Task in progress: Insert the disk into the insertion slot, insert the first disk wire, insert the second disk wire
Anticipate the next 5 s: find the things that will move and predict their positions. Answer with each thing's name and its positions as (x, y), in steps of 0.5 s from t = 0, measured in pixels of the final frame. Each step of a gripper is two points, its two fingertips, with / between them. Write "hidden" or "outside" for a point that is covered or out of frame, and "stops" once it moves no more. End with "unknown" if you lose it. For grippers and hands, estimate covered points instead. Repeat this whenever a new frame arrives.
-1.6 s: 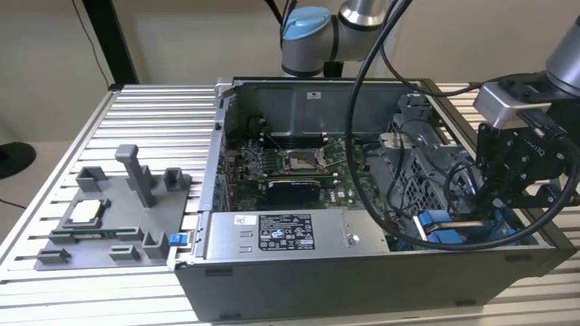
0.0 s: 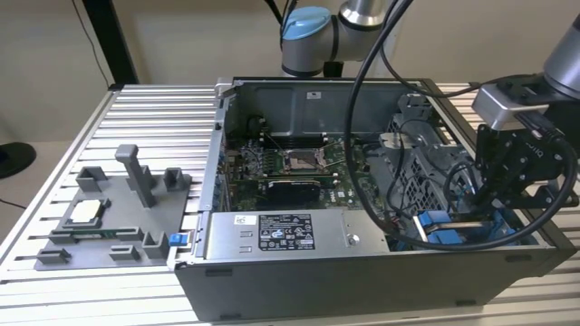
gripper: (481, 207)/(481, 207) (481, 207)/(481, 207) (480, 208)/(480, 208) (480, 209)/(480, 209) (480, 209)/(480, 209) (479, 211)/(479, 211) (478, 211)/(478, 211) (477, 211)/(477, 211) (483, 204)/(483, 204) (493, 191)/(493, 191) (503, 179)/(503, 179)

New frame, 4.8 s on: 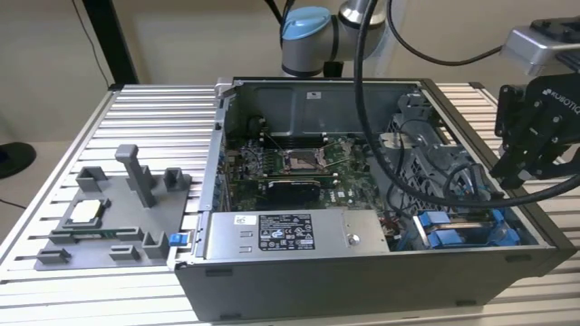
gripper: (500, 182)/(500, 182) (504, 177)/(504, 177) (504, 177)/(504, 177) (514, 178)/(514, 178) (523, 181)/(523, 181) (525, 181)/(525, 181) (525, 182)/(525, 182) (507, 154)/(556, 206) (505, 157)/(554, 210) (502, 160)/(549, 213) (500, 162)/(548, 214)

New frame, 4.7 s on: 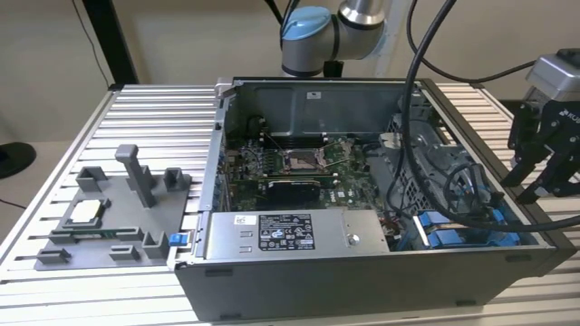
gripper: (500, 162)/(548, 214) (500, 162)/(548, 214) (499, 163)/(546, 216) (496, 165)/(541, 217) (493, 163)/(538, 215) (488, 164)/(532, 215) (486, 165)/(529, 216) (497, 191)/(503, 198) (499, 195)/(499, 195) stops

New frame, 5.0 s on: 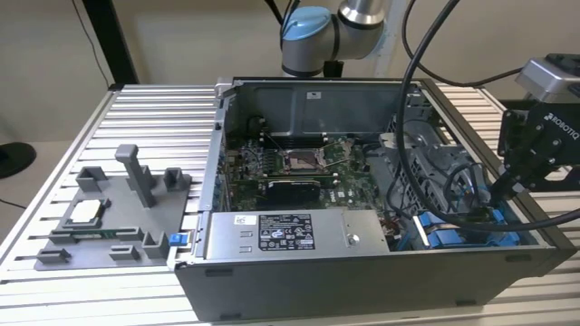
disk data cable with black plug: (475, 176) (474, 173) (473, 170) (468, 168) (461, 167) (454, 168) (453, 169) (453, 172) (454, 175) stops
gripper: (498, 194)/(498, 194) (499, 191)/(499, 191) (497, 188)/(497, 188) (492, 186)/(492, 186) (483, 185)/(483, 185) (473, 185)/(473, 185) (470, 187)/(470, 187) (472, 190)/(472, 190) (472, 195)/(472, 195) stops

